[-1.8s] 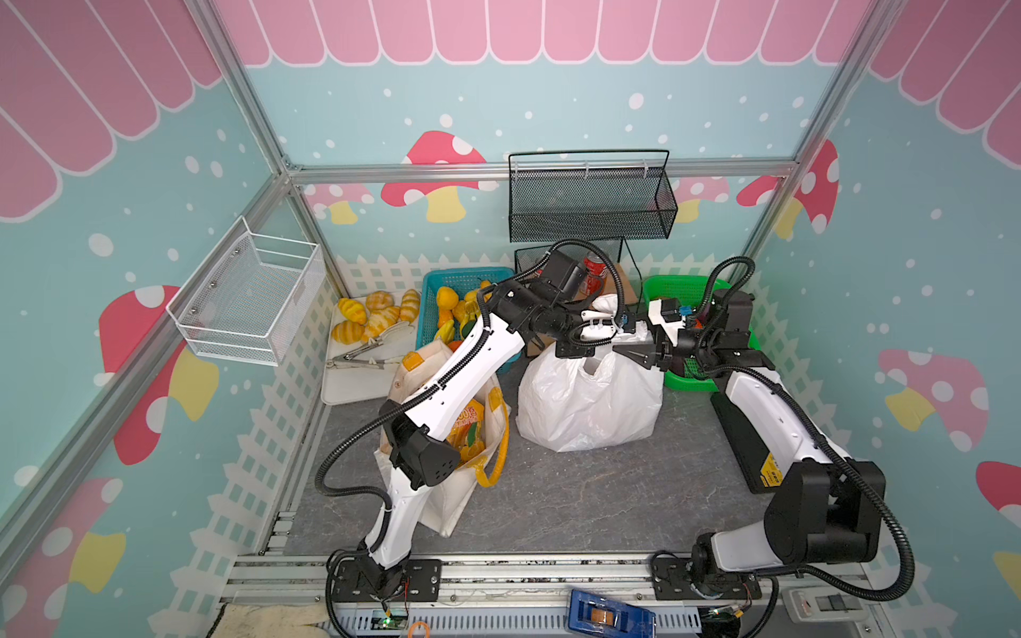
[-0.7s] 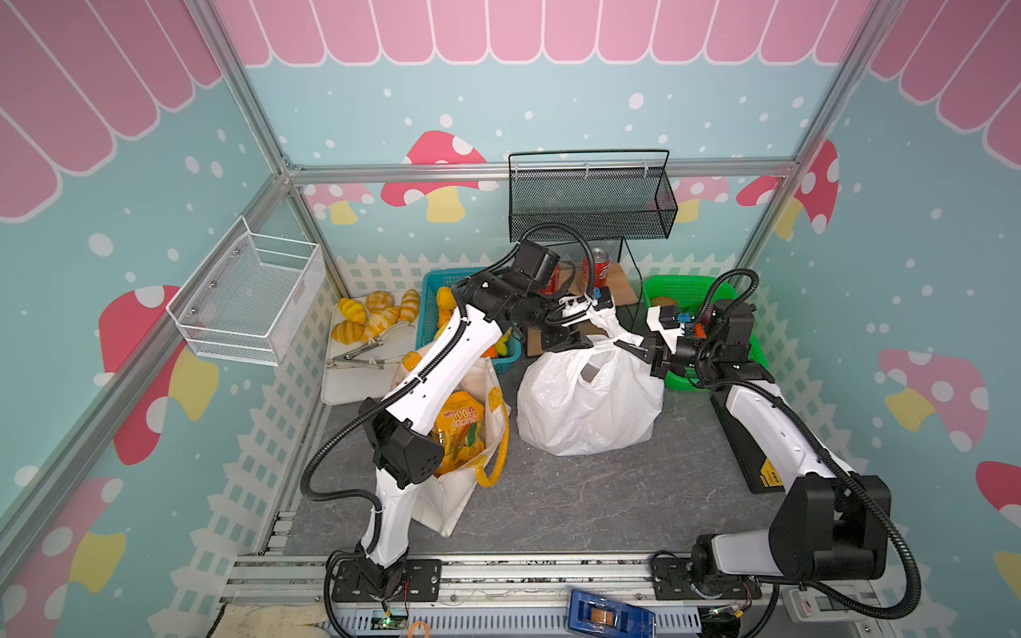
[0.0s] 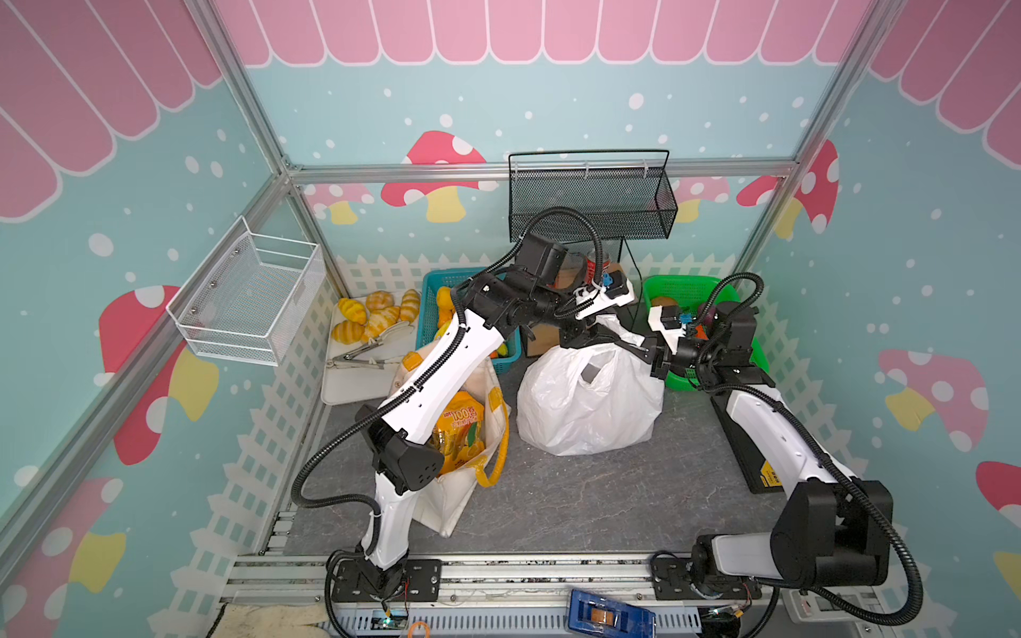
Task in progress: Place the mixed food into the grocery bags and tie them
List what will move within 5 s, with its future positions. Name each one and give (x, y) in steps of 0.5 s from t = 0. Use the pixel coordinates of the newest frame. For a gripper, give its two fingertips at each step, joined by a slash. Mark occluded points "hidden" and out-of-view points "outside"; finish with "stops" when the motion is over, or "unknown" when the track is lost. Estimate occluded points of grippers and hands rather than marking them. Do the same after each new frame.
robot's left gripper: (614, 315)/(617, 338) (607, 339)/(607, 340) (608, 349)/(608, 349) (606, 354)/(607, 355) (607, 353)/(607, 354) (607, 353)/(607, 354) (608, 354)/(609, 355) (606, 352)/(607, 355) (603, 352)/(606, 376) (591, 314)/(599, 341) (600, 331)/(605, 347)

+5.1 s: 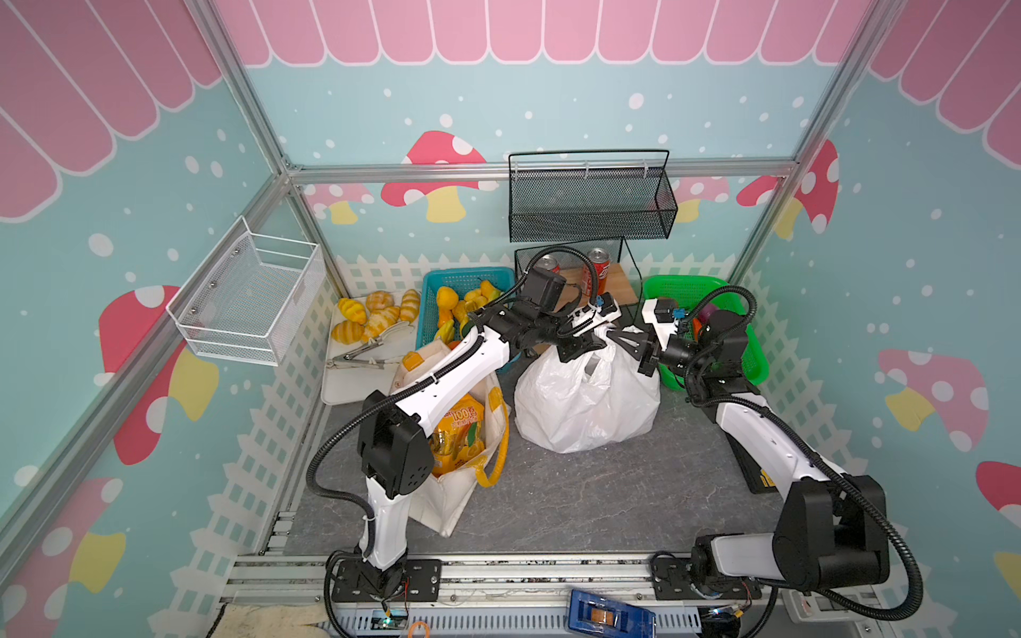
robot's left gripper: (601, 334)/(604, 345) (598, 340)/(598, 341) (598, 345)/(598, 346) (596, 347)/(596, 347) (586, 337)/(589, 352) (582, 344)/(582, 345) (586, 345)/(587, 346) (617, 364)/(617, 365) (617, 373)/(627, 383) (576, 367)/(592, 383) (595, 382)/(601, 389)
robot's right gripper: (608, 332)/(608, 331) (607, 353)/(618, 332) (603, 348)/(612, 327) (600, 345)/(602, 338) (601, 341)/(601, 340) (604, 338)/(604, 338) (603, 338)/(604, 337) (601, 341)/(602, 341) (605, 359)/(606, 358) stops

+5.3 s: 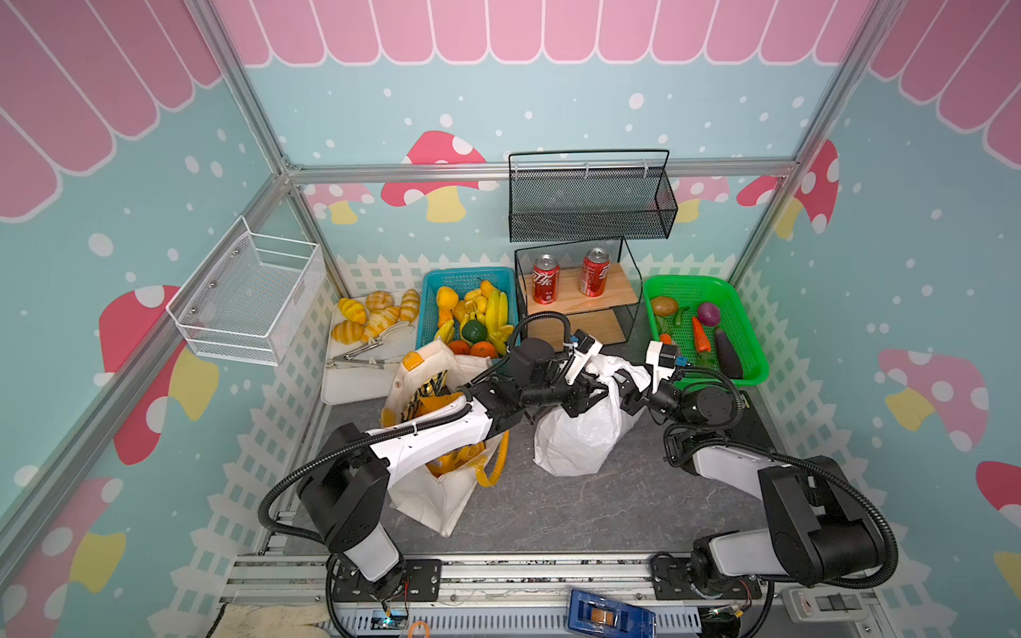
robot's left gripper: (602, 379)/(613, 390) (585, 374)/(602, 396) (576, 363)/(587, 372) (582, 370)/(592, 375) (588, 375)/(590, 376) (588, 372)/(589, 372) (587, 369)/(587, 369) (588, 369)/(588, 370) (588, 368)/(588, 368) (584, 366)/(585, 366) (568, 356)/(569, 357)
robot's right gripper: (599, 363)/(600, 362) (596, 369)/(596, 368) (594, 371)/(595, 370) (594, 371)/(594, 370) (594, 370)/(595, 369) (598, 370)/(606, 357) (619, 395)/(639, 378) (614, 376)/(628, 365) (619, 376)/(634, 366) (631, 371)/(631, 371) (633, 380)/(634, 380)

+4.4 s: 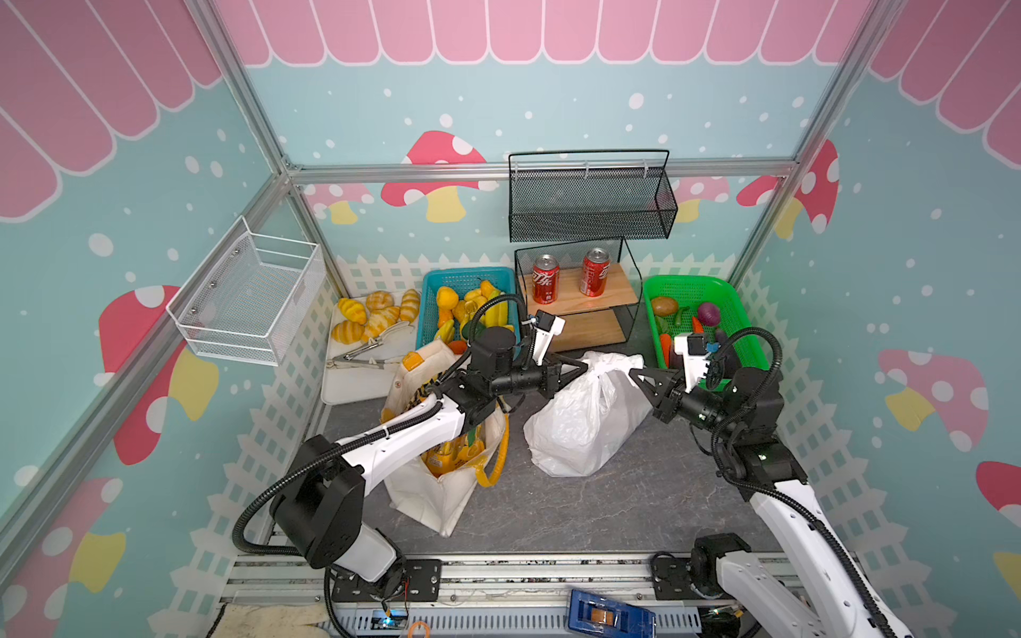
white plastic bag: (585, 418) (586, 416) (587, 415) (589, 413) (590, 413) (590, 415) (590, 415) (590, 415) (590, 410) (558, 383) (477, 335)
robot's left gripper: (586, 367)/(587, 368) (572, 358)/(573, 358) (536, 357)/(536, 357) (536, 351)/(536, 351) (539, 356)/(540, 356) (527, 328)/(550, 337) (583, 351)/(615, 381) (585, 370)/(609, 402) (592, 390)/(596, 396) (601, 342)/(602, 343) (456, 294)/(458, 295)
robot's right gripper: (631, 371)/(631, 370) (632, 378)/(633, 377) (644, 400)/(645, 400) (650, 402)/(650, 402) (652, 415)/(653, 415) (660, 381)/(678, 380) (671, 349)/(705, 348) (669, 355)/(703, 354) (663, 360)/(696, 359) (689, 347)/(725, 346) (626, 353)/(652, 344)

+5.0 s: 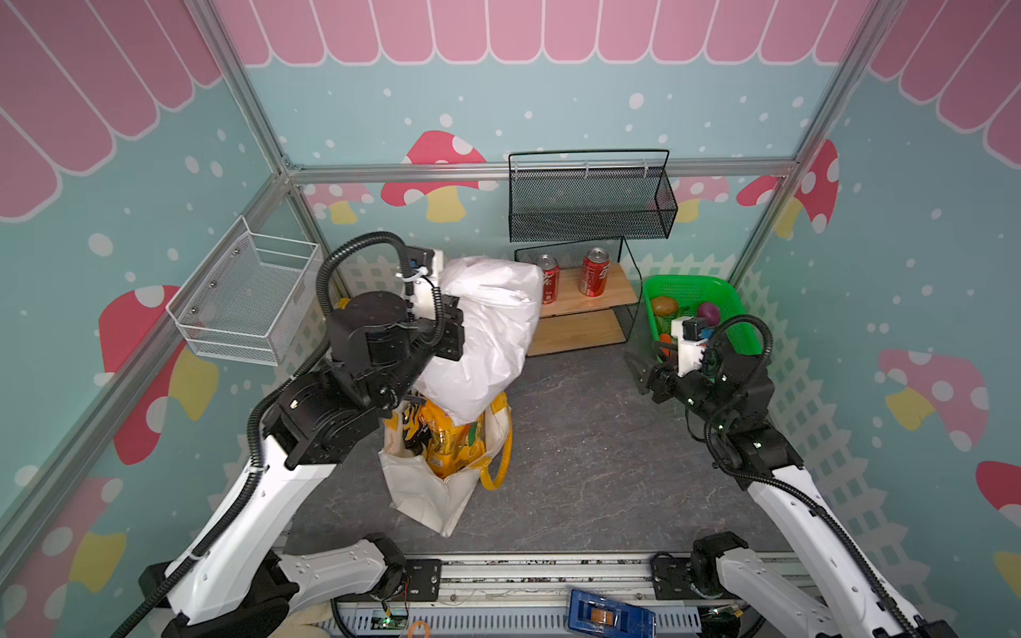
white plastic bag: (477, 335) (459, 361) (442, 388) (466, 395) (509, 394) (515, 399) (514, 398) (511, 403) (509, 408) (510, 402) (513, 400)
canvas tote with yellow handles: (445, 440) (445, 442) (445, 443) (464, 448) (496, 445) (503, 443) (504, 442) (504, 441) stops
robot's left gripper: (456, 294)/(459, 295) (433, 349)/(435, 350) (431, 365)/(433, 365) (469, 373)/(471, 373) (510, 397)/(511, 397) (505, 415)/(514, 420) (498, 361)/(527, 379) (522, 375)/(545, 387) (512, 390)/(534, 400) (501, 367)/(534, 381) (457, 414)/(487, 423)
robot's right gripper: (626, 353)/(652, 343) (532, 403)/(549, 381) (496, 419)/(503, 411) (523, 407)/(523, 406) (559, 399)/(560, 399) (566, 400)/(567, 400) (566, 398)/(567, 397) (570, 394)/(571, 394) stops

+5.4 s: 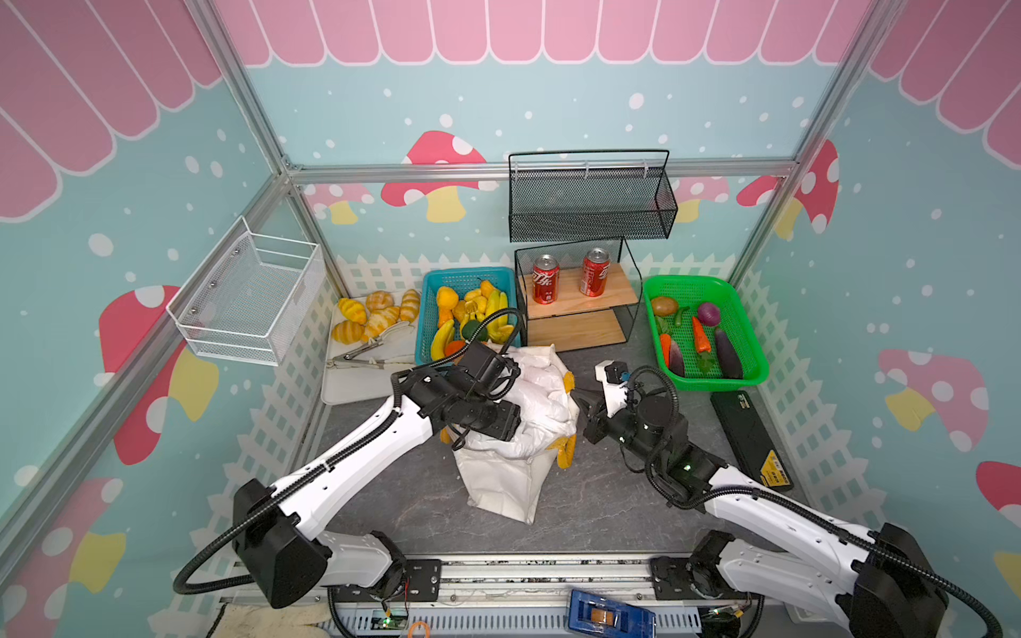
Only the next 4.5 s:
white plastic bag: (515, 400) (518, 400) (522, 399) (525, 397) (542, 391) (550, 390) stops
canvas tote with yellow handles: (510, 434) (515, 432) (518, 431) (520, 431) (537, 421) (545, 418) stops
robot's left gripper: (494, 418)/(519, 426) (510, 414)/(536, 423) (524, 380)/(552, 391) (529, 393)/(557, 405) (484, 358)/(511, 363) (518, 398)/(535, 402) (521, 386)/(550, 398) (413, 353)/(459, 351) (379, 392)/(420, 382) (388, 386)/(427, 381)
robot's right gripper: (572, 391)/(573, 391) (574, 390)/(575, 390) (575, 390)/(576, 390) (582, 388)/(583, 388) (606, 382)/(607, 382) (604, 382)/(605, 382) (605, 377)/(618, 370) (645, 330)/(693, 323) (657, 382)/(701, 382) (660, 383)/(702, 384)

